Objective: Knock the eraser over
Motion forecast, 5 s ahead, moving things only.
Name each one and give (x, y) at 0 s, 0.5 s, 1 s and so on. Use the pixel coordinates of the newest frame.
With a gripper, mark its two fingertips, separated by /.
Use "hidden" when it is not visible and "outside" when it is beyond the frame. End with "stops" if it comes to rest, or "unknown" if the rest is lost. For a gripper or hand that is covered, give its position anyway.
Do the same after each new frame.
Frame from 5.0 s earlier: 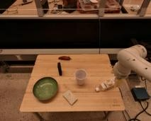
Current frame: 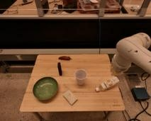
robot's right gripper: (113, 77)/(110, 69) (109, 77)/(106, 69) (112, 74)/(109, 66) (110, 72)/(107, 64) (107, 69)/(103, 61) (108, 69)/(104, 61) (107, 67)/(102, 59) (106, 65)/(102, 57) (105, 65)/(100, 58) (104, 65)/(98, 58) (101, 64)/(96, 57)

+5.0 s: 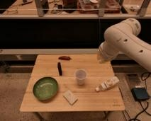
robot's right gripper: (101, 64)/(96, 57) (100, 59)/(95, 51) (96, 60)/(91, 52) (92, 58)/(86, 51) (85, 58)/(80, 51) (86, 56)/(80, 49) (84, 58)/(79, 51) (82, 57)/(77, 50) (81, 52)/(76, 45) (79, 52)/(74, 45) (80, 54)/(75, 47)

